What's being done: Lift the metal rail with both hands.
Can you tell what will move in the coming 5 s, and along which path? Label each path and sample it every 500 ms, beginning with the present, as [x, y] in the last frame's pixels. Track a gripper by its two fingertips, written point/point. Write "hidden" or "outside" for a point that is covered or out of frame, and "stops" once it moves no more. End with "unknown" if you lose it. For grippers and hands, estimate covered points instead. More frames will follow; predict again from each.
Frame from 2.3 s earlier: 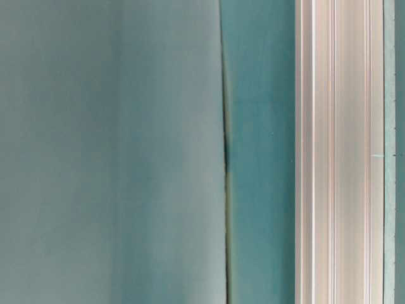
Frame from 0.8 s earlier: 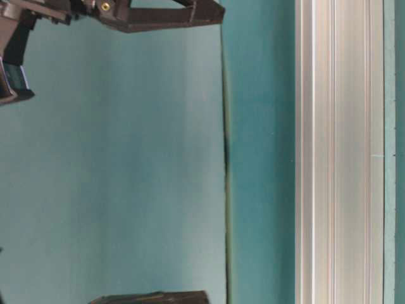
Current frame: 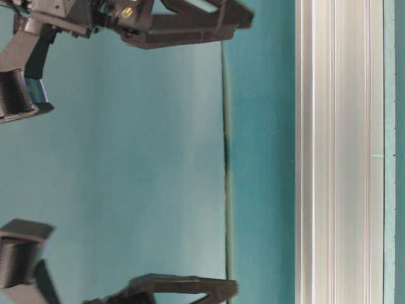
aluminium rail: [340, 154] [340, 154] [340, 154] [340, 154] [340, 154] [329, 154] [300, 154] [270, 153] [218, 156] [131, 160] [50, 158]
right gripper: [253, 20]/[233, 32] [297, 23]/[265, 41] [337, 16]/[303, 38] [368, 11]/[327, 36] [386, 9]/[344, 34] [373, 10]/[340, 29] [341, 9]/[312, 26] [308, 8]/[284, 23] [254, 10]/[235, 23] [164, 13]/[150, 26] [75, 6]/[66, 20]
left gripper: [258, 303]/[237, 288] [290, 303]/[261, 288] [334, 303]/[300, 280] [365, 303]/[327, 277] [383, 303]/[343, 279] [370, 303]/[337, 286] [335, 303]/[308, 289] [301, 303]/[278, 293] [244, 303]/[226, 298] [157, 303]/[142, 303] [109, 303]/[95, 303]

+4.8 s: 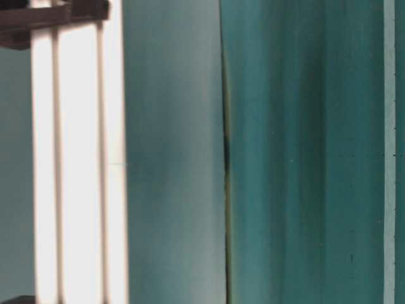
aluminium rail: [80, 160] [0, 155] hidden hidden hidden hidden hidden [79, 158] [143, 155] [213, 152] [266, 152]
right gripper: [109, 10]/[98, 24] [16, 0]/[11, 12] outside outside outside outside outside [105, 20]/[94, 32] [174, 18]/[159, 31] [237, 17]/[219, 29] [293, 17]/[272, 29]
left gripper: [109, 303]/[95, 303] outside outside outside outside outside outside [108, 303]/[95, 292] [168, 296]/[154, 284] [247, 289]/[228, 276] [301, 288]/[279, 276]

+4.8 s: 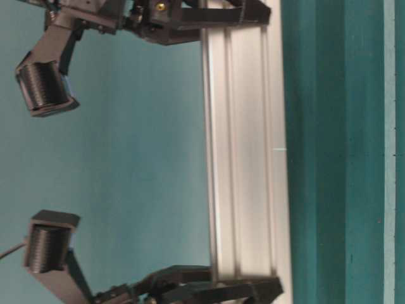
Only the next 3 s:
aluminium rail: [246, 151] [296, 154] [312, 154] [324, 154] [335, 154] [339, 154] [339, 154]
right gripper: [270, 16]/[251, 29] [327, 18]/[304, 30] [346, 17]/[322, 29] [360, 16]/[336, 28] [371, 14]/[347, 27] [374, 14]/[350, 27] [375, 14]/[350, 27]
left gripper: [281, 286]/[260, 274] [329, 292]/[306, 279] [344, 295]/[321, 282] [357, 296]/[333, 283] [368, 296]/[344, 283] [372, 296]/[347, 283] [373, 296]/[348, 283]

